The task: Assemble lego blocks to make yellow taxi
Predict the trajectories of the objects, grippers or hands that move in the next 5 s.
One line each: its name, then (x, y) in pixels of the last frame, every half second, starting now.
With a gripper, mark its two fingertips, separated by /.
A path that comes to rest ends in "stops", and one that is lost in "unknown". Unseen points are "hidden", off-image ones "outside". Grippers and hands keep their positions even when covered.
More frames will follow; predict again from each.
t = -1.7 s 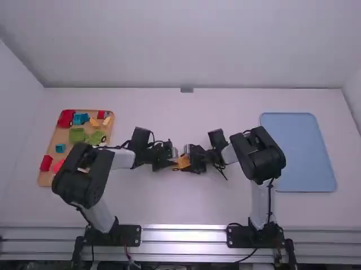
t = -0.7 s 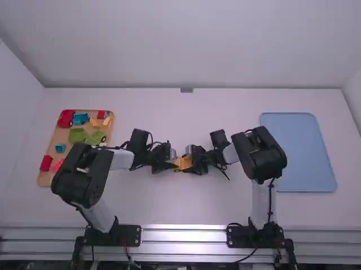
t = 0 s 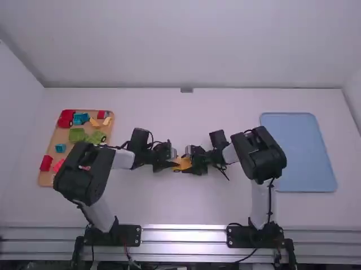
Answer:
robot's left gripper: (179, 158)/(179, 164) (179, 160)/(180, 166) (179, 159)/(180, 165) (180, 158)/(180, 166) (180, 155)/(180, 167) (181, 161)/(181, 161) (181, 163)/(181, 163) (180, 162)/(180, 162) (178, 162)/(178, 162) (178, 161)/(178, 161) (163, 117)/(175, 137)

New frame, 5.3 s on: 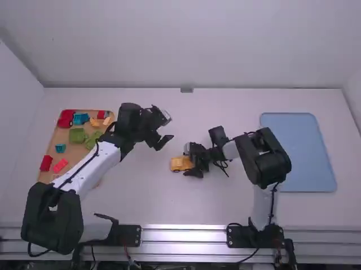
robot's left gripper: (158, 118)/(172, 136) (138, 122)/(160, 132) (89, 113)/(118, 110) (50, 124)/(80, 111) (74, 112)/(100, 105) (94, 115)/(115, 115) (98, 120)/(109, 121) (104, 125)/(109, 125) (105, 126)/(109, 127) (110, 102)/(119, 104) (89, 112)/(104, 113)
robot's right gripper: (184, 173)/(185, 154) (197, 165)/(200, 144) (197, 162)/(201, 142) (197, 162)/(201, 141) (197, 162)/(201, 142) (197, 162)/(201, 142) (197, 162)/(201, 142) (197, 162)/(201, 142) (196, 160)/(201, 141) (190, 144)/(202, 129) (191, 142)/(202, 127)

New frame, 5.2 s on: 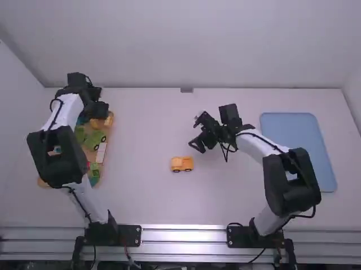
robot's left gripper: (91, 113)/(108, 115) (101, 122)/(114, 123) (99, 124)/(108, 124) (99, 122)/(108, 122) (100, 124)/(109, 124) (102, 125)/(109, 125) (104, 123)/(111, 124) (105, 124)/(110, 125) (106, 123)/(110, 123) (101, 117)/(105, 117) (132, 117)/(136, 120)
robot's right gripper: (189, 143)/(200, 129) (187, 146)/(197, 130) (188, 145)/(199, 130) (188, 148)/(197, 131) (185, 155)/(186, 133) (185, 154)/(184, 131) (185, 154)/(184, 131) (185, 154)/(184, 131) (185, 154)/(183, 130) (182, 144)/(182, 120) (179, 132)/(184, 111)

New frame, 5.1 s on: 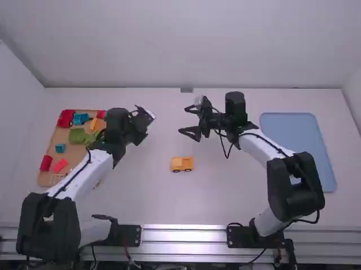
small yellow lego brick: hidden hidden hidden hidden hidden hidden hidden (176, 125) (180, 131) (178, 134) (177, 134)
robot's left gripper: (142, 120)/(146, 123) (163, 120)/(165, 124) (167, 121)/(170, 125) (171, 121)/(173, 125) (171, 121)/(174, 125) (173, 122)/(175, 126) (168, 113)/(180, 134) (162, 113)/(173, 133) (170, 123)/(176, 143) (174, 127)/(178, 142) (174, 129)/(177, 141)
robot's right gripper: (180, 130)/(185, 110) (179, 125)/(182, 115) (176, 124)/(178, 118) (173, 124)/(175, 120) (173, 123)/(175, 120) (172, 123)/(174, 120) (172, 123)/(173, 120) (179, 125)/(180, 121) (181, 132)/(180, 127) (177, 135)/(176, 130) (177, 135)/(176, 129)

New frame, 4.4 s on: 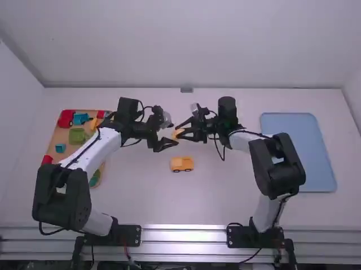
small yellow lego brick: (178, 134) (177, 134) (176, 134) (176, 134) (180, 135) (196, 142) (212, 158) (209, 161) stops
robot's left gripper: (174, 126)/(178, 143) (174, 129)/(177, 141) (174, 131)/(176, 141) (175, 133)/(176, 139) (173, 132)/(175, 137) (192, 139)/(194, 145) (208, 156)/(209, 162) (205, 158)/(206, 165) (203, 155)/(206, 170) (196, 139)/(201, 160) (181, 131)/(189, 154)
robot's right gripper: (178, 135)/(177, 130) (177, 135)/(176, 129) (176, 136)/(175, 131) (177, 141)/(174, 125) (187, 124)/(197, 111) (214, 126)/(238, 117) (226, 142)/(253, 138) (225, 137)/(252, 134) (223, 135)/(250, 132) (222, 137)/(249, 132) (206, 135)/(224, 119)

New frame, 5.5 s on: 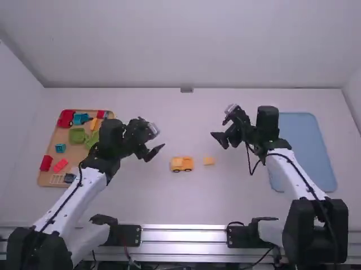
small yellow lego brick: (209, 161) (209, 161) (209, 161) (209, 161) (205, 160) (202, 159) (199, 158) (198, 157) (194, 157) (188, 160) (188, 161)
robot's left gripper: (150, 124)/(164, 144) (163, 137)/(170, 160) (175, 148)/(175, 172) (176, 148)/(176, 172) (178, 149)/(177, 172) (182, 158)/(182, 179) (179, 155)/(182, 174) (178, 157)/(181, 171) stops
robot's right gripper: (211, 133)/(226, 117) (208, 161)/(212, 139) (207, 170)/(206, 150) (209, 165)/(209, 153) (208, 164)/(207, 158) (205, 161)/(205, 155) (197, 160)/(196, 154) (197, 159)/(196, 153) (193, 159)/(193, 153) (191, 164)/(190, 158) (188, 165)/(188, 159)

